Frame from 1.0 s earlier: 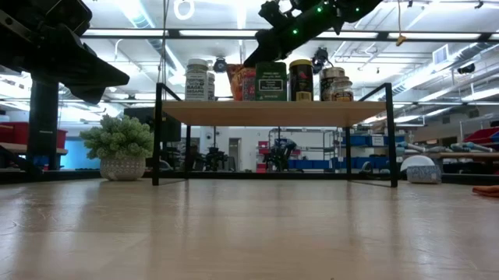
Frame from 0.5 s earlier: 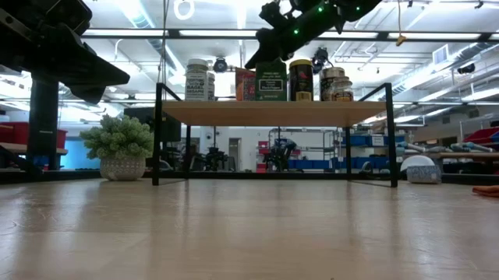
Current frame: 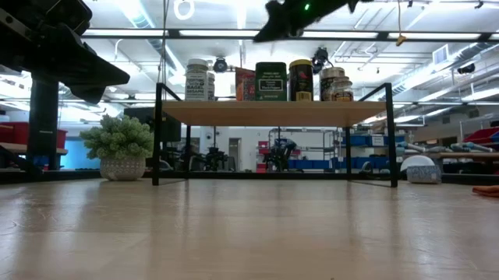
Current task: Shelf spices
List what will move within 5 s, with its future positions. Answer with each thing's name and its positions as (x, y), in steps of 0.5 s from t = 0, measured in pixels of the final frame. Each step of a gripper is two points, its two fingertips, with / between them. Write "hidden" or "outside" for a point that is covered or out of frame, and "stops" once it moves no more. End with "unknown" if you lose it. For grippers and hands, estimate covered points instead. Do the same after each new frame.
robot's left gripper: (126, 78)/(126, 77) (126, 78)/(126, 77) (120, 74)/(120, 73) (108, 51)/(107, 50) (104, 38)/(103, 38) (106, 58)/(106, 57) (104, 56)/(103, 56) stops
robot's right gripper: (252, 42)/(255, 42) (280, 20)/(281, 24) (324, 91)/(324, 95) (342, 97)/(339, 102) (338, 98)/(337, 102) (339, 100)/(338, 104) (346, 110)/(344, 113) (377, 115)/(372, 119) (399, 133)/(394, 136) (420, 175)/(415, 176) (413, 166)/(408, 169)

